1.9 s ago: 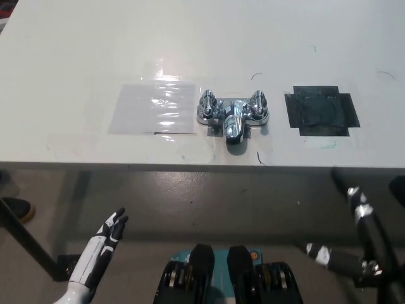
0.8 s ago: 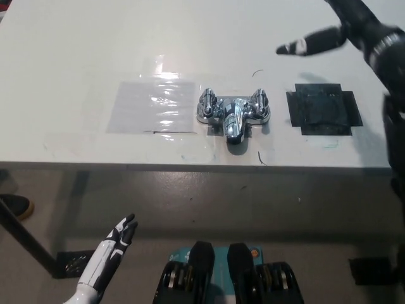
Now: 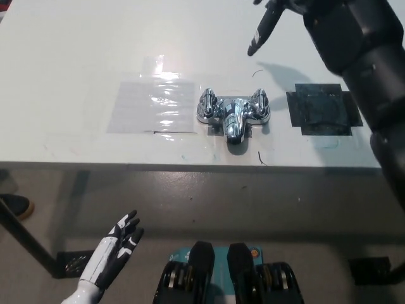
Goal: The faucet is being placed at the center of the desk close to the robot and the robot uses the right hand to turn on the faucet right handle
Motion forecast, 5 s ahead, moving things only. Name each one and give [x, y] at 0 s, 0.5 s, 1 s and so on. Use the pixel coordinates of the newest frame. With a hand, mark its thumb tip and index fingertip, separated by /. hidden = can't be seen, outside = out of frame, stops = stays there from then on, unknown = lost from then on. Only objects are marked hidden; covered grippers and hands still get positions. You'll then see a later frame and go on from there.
left hand: [142, 229]/[135, 211] [144, 227]/[136, 208] [146, 227]/[137, 206] [146, 225]/[138, 205] [147, 223]/[138, 203] [146, 220]/[138, 199] [144, 216]/[138, 195] [145, 213]/[139, 192] [147, 211]/[140, 188] [148, 209]/[140, 186] [149, 208]/[140, 184]
right hand: [249, 54]/[255, 3] [258, 50]/[254, 0] [251, 56]/[247, 3] [248, 84]/[245, 31] [254, 102]/[251, 51] [252, 115]/[250, 65] [249, 122]/[246, 71] [247, 125]/[247, 75] [247, 121]/[257, 73] [247, 119]/[264, 71] [250, 115]/[264, 72]

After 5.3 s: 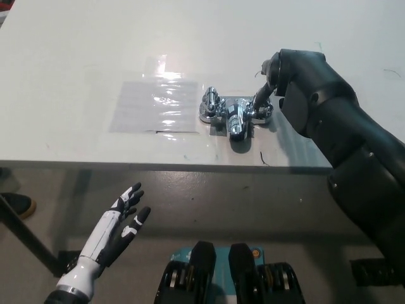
right hand: [255, 108]/[263, 73] [262, 112]/[270, 81] [279, 113]/[292, 81] [282, 109]/[294, 74] [276, 90]/[288, 51] [269, 71]/[281, 22] [265, 76]/[277, 30] [261, 91]/[267, 49] [262, 105]/[264, 67] [264, 120]/[269, 80] [266, 111]/[273, 72]

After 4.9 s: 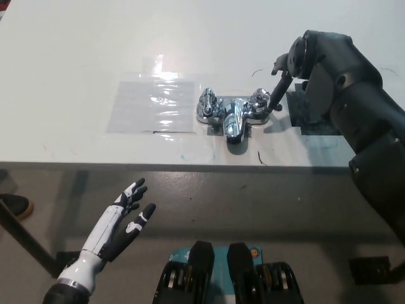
left hand: [154, 205]/[144, 179] [154, 204]/[144, 179] [153, 203]/[143, 179] [153, 204]/[143, 179] [154, 205]/[143, 180] [153, 210]/[142, 185] [149, 214]/[140, 192] [145, 215]/[140, 196] [142, 219]/[139, 203] [141, 223]/[138, 210] [138, 218]/[135, 209]
right hand: [266, 114]/[273, 74] [268, 108]/[278, 70] [275, 115]/[288, 79] [293, 117]/[300, 84] [289, 120]/[298, 79] [301, 59]/[322, 26] [321, 40]/[355, 3] [330, 97]/[368, 32] [329, 186]/[368, 122] [330, 189]/[387, 111] [325, 262]/[384, 193]

